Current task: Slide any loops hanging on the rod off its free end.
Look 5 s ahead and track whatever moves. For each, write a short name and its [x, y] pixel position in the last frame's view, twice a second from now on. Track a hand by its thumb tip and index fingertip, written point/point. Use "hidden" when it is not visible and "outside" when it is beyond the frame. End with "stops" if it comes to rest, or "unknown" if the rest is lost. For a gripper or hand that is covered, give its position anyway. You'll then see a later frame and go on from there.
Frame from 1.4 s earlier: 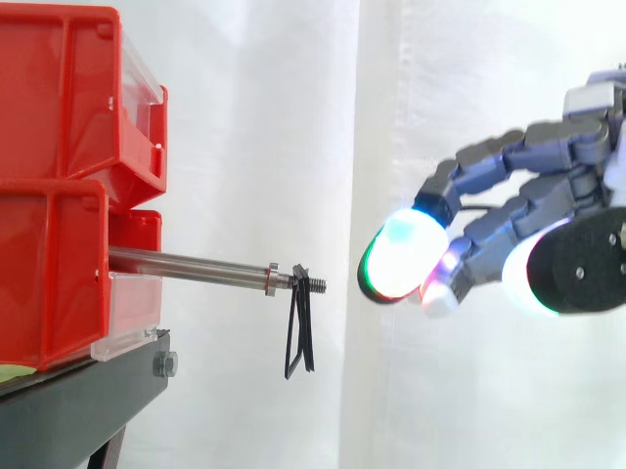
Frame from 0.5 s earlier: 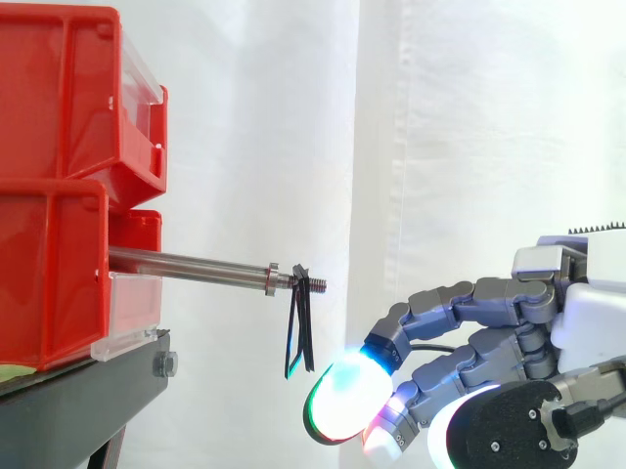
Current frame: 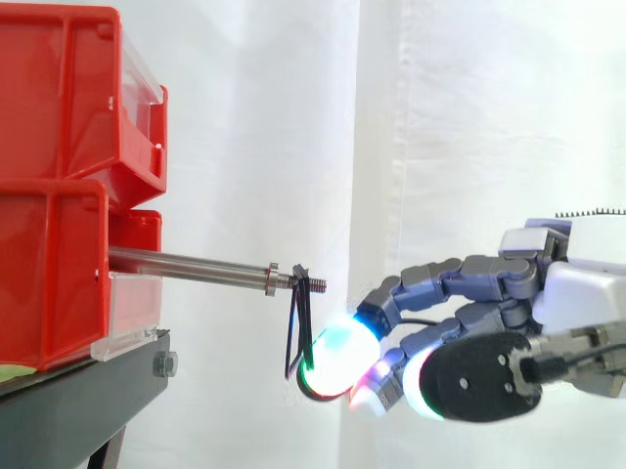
robot hand with glowing fingertips: [410, 384]/[319, 382] [395, 386]/[302, 398] [379, 387]/[286, 414] [364, 389]/[269, 430] [342, 375]/[240, 383] [333, 380]/[240, 368] [305, 386]/[221, 376] [289, 353]/[211, 371] [315, 399]/[233, 420] [326, 407]/[243, 430] [320, 385]/[233, 411]

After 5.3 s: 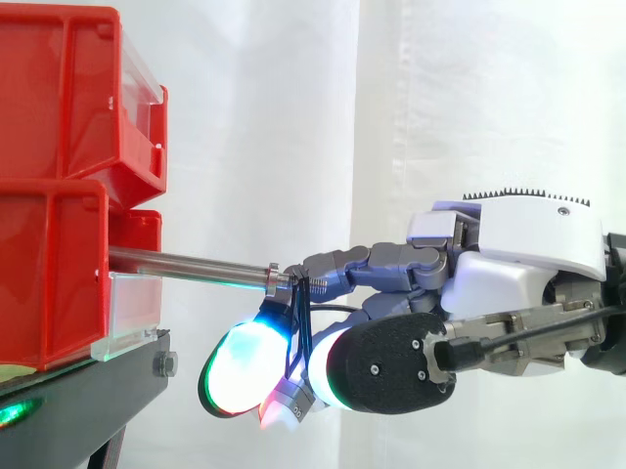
black rubber loops: [300, 320] [300, 320] [300, 320] [300, 320] [300, 320] [300, 320] [304, 318] [315, 311] [322, 314] [363, 353] [412, 354]
threaded steel rod: [215, 272] [215, 272] [215, 272] [215, 272] [215, 272] [215, 272] [215, 272] [213, 272] [214, 272] [220, 284] [224, 292]
robot hand with glowing fingertips: [315, 370]/[225, 397] [312, 337]/[224, 372] [309, 311]/[225, 352] [311, 316]/[230, 357] [315, 327]/[233, 368] [315, 339]/[229, 374] [315, 348]/[237, 378] [312, 346]/[268, 381] [321, 357]/[282, 393] [364, 390]/[327, 428] [416, 379]/[382, 422]

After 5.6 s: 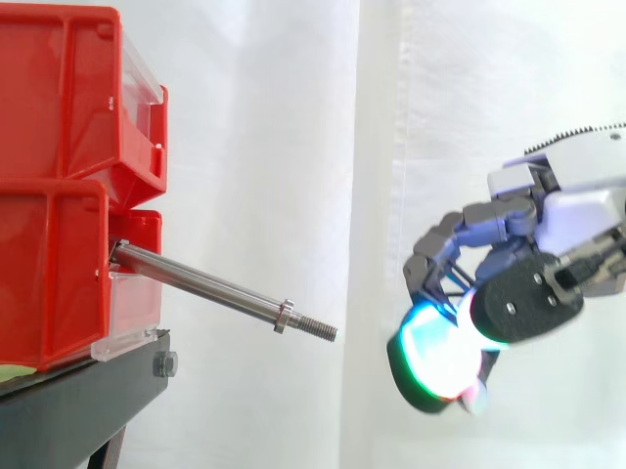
black rubber loops: [463, 308] [473, 296] [484, 285] [495, 274] [509, 267] [524, 258] [526, 249] [532, 235] [540, 236] [548, 241] [550, 243]
robot hand with glowing fingertips: [468, 321]/[441, 374] [475, 296]/[454, 359] [482, 270]/[467, 343] [489, 244]/[479, 327] [508, 252]/[487, 317] [528, 251]/[501, 302] [528, 242]/[503, 291] [519, 219]/[512, 278] [532, 223]/[519, 278] [550, 234]/[525, 281] [552, 235]/[535, 285]

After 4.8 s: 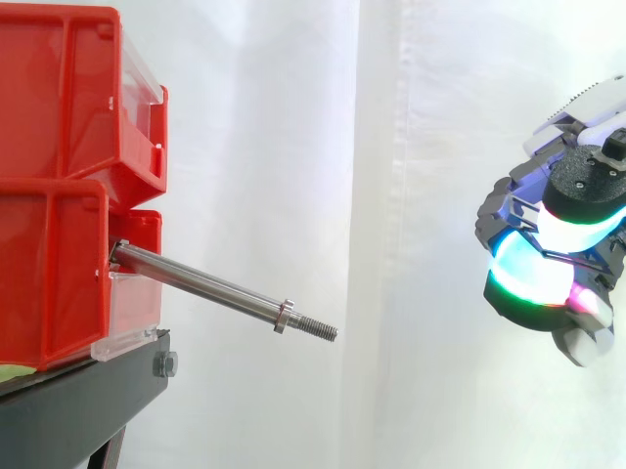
black rubber loops: [553, 244] [546, 241] [546, 245] [554, 249] [563, 253] [568, 253] [566, 252] [570, 252] [583, 248] [587, 243] [585, 241]
robot hand with glowing fingertips: [561, 240]/[529, 282] [538, 228]/[543, 289] [542, 221]/[545, 290] [543, 228]/[548, 291] [553, 236]/[551, 291] [560, 239]/[551, 291] [556, 237]/[550, 290] [565, 239]/[549, 288] [568, 236]/[553, 291] [567, 234]/[556, 290] [560, 234]/[559, 290]

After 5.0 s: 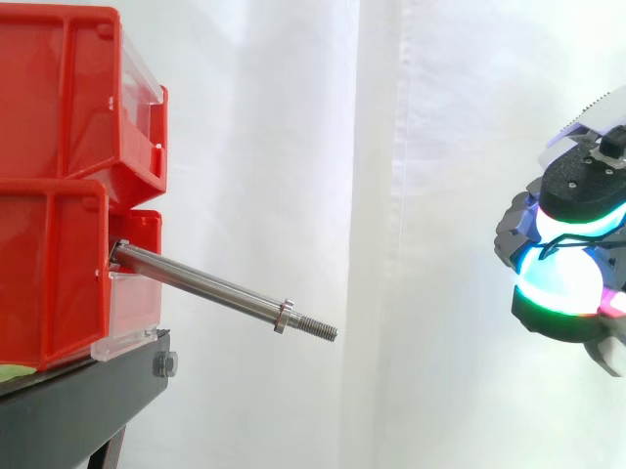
black rubber loops: [585, 241] [583, 239] [587, 247] [591, 255] [577, 239] [579, 247] [584, 250] [572, 238] [579, 246] [584, 246] [585, 245]
robot hand with glowing fingertips: [560, 234]/[559, 290] [557, 227]/[560, 287] [570, 235]/[560, 284] [584, 244]/[560, 281] [550, 224]/[560, 280] [565, 234]/[560, 280] [567, 222]/[560, 281] [555, 223]/[559, 282] [558, 225]/[561, 282] [560, 226]/[565, 279] [565, 220]/[568, 274]

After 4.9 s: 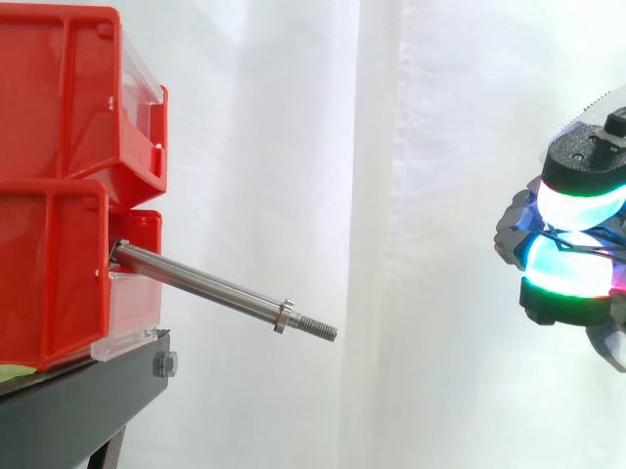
black rubber loops: [585, 244] [585, 247] [586, 248] [588, 249] [586, 244] [589, 254] [585, 258] [577, 218] [585, 250] [584, 258] [585, 259]
robot hand with glowing fingertips: [563, 218]/[568, 274] [569, 230]/[569, 275] [569, 230]/[569, 275] [567, 216]/[569, 276] [554, 222]/[570, 277] [562, 227]/[571, 278] [582, 233]/[570, 275] [542, 217]/[569, 274] [575, 232]/[568, 278] [584, 236]/[568, 278] [569, 225]/[573, 282]

